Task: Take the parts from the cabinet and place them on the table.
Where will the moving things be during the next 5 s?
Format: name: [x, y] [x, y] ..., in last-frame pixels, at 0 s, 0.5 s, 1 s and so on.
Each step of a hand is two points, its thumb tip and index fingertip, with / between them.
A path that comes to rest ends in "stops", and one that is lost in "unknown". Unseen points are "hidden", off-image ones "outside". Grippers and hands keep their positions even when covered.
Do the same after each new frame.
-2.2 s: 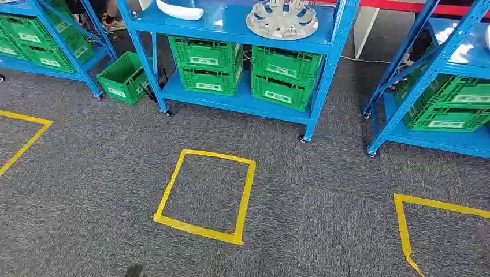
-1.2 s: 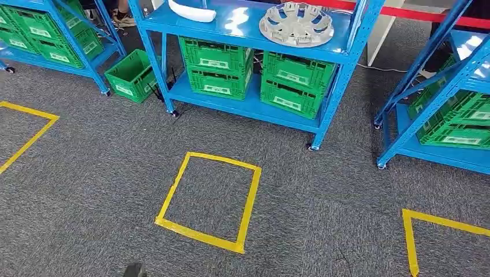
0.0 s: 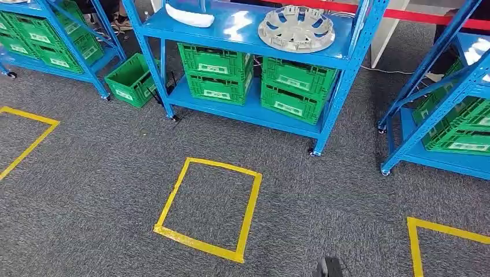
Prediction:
gray plastic hubcap: [296, 29] [299, 32] [301, 35] [304, 38] [302, 43] [305, 48] [309, 54] stops
left robot hand: outside outside outside [145, 274]/[141, 264] outside outside outside outside [162, 271]/[156, 259] [164, 268]/[160, 256] [168, 262]/[166, 251]
right robot hand: [315, 273]/[321, 259] outside outside outside [315, 266]/[319, 252] outside outside outside outside outside [323, 217]/[329, 197]

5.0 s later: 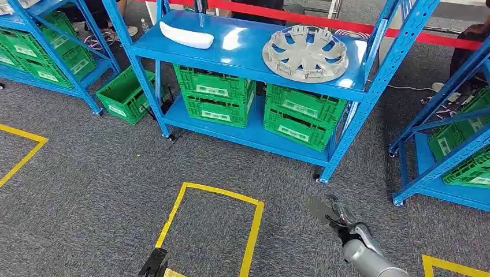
left robot hand: [168, 262]/[166, 251] [161, 266]/[159, 255] [154, 270]/[152, 260] [150, 273]/[148, 263] [151, 272]/[149, 262] [151, 270]/[150, 260] [153, 269]/[152, 258] stops
right robot hand: [323, 217]/[329, 197] [308, 183]/[309, 160] [293, 149]/[289, 126] [288, 128]/[281, 105] [306, 127]/[301, 103] [327, 125]/[328, 98] [322, 123]/[319, 94] [307, 124]/[297, 95] [304, 121]/[295, 93] stops

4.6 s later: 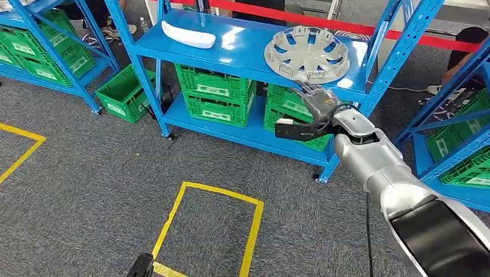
gray plastic hubcap: [307, 55] [302, 59] [297, 62] [292, 67] [300, 71] [298, 73] [300, 76] [303, 79] [303, 81] [302, 83] [306, 87]
left robot hand: [153, 266]/[152, 255] [152, 266]/[151, 255] [152, 267]/[151, 256] [157, 268]/[155, 256] [155, 265]/[154, 253] [155, 264]/[154, 253] [154, 264]/[153, 252] [151, 263]/[149, 252] [147, 264]/[146, 252] [143, 264]/[142, 253] [143, 263]/[143, 251]
right robot hand: [301, 116]/[292, 90] [303, 121]/[294, 93] [305, 125]/[296, 96] [303, 122]/[292, 92] [298, 122]/[286, 93] [294, 121]/[281, 92] [291, 122]/[277, 92] [292, 123]/[277, 94] [294, 123]/[281, 95] [296, 123]/[284, 96] [297, 123]/[286, 95]

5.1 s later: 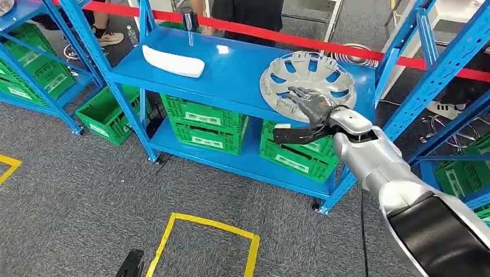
gray plastic hubcap: [308, 87] [302, 87] [308, 91] [307, 92] [299, 94] [301, 95] [304, 98] [303, 101] [300, 102] [302, 104] [296, 106]
right robot hand: [297, 123]/[286, 95] [311, 125]/[302, 98] [313, 128]/[304, 102] [311, 132]/[301, 105] [303, 132]/[291, 104] [302, 132]/[290, 104] [300, 133]/[289, 106] [301, 134]/[289, 107] [301, 135]/[290, 108] [298, 133]/[286, 106] [297, 132]/[285, 105]

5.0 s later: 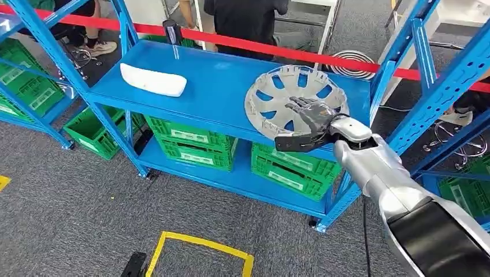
gray plastic hubcap: [296, 106] [301, 109] [295, 110] [301, 110] [301, 110] [301, 108] [303, 107] [307, 111] [310, 116] [313, 121] [316, 127]
right robot hand: [297, 132]/[285, 105] [302, 135]/[290, 109] [302, 137]/[290, 110] [295, 142]/[280, 114] [295, 150]/[274, 124] [298, 156]/[279, 132] [306, 156]/[296, 135] [312, 157]/[306, 135] [311, 158]/[306, 135] [306, 159]/[299, 135] [301, 161]/[292, 135]

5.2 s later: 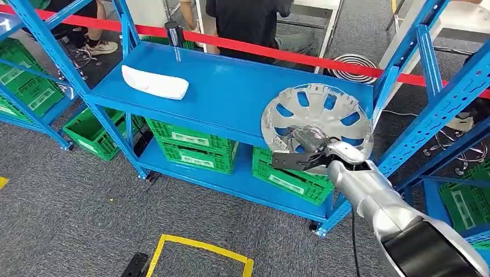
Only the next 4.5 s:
gray plastic hubcap: [317, 129] [317, 129] [317, 129] [316, 130] [316, 134] [325, 132] [326, 129] [325, 125] [321, 120] [314, 108]
left robot hand: [149, 266]/[149, 255] [149, 266]/[149, 255] [151, 264]/[149, 253] [152, 262]/[150, 252] [154, 259]/[153, 248] [155, 258]/[154, 246] [155, 257]/[154, 246] [154, 258]/[153, 246] [152, 260]/[150, 249] [152, 262]/[151, 250]
right robot hand: [299, 161]/[289, 135] [298, 166]/[289, 126] [296, 167]/[290, 128] [298, 170]/[293, 134] [305, 173]/[301, 142] [312, 165]/[307, 144] [314, 167]/[308, 148] [315, 168]/[307, 150] [313, 161]/[297, 143] [315, 150]/[301, 130]

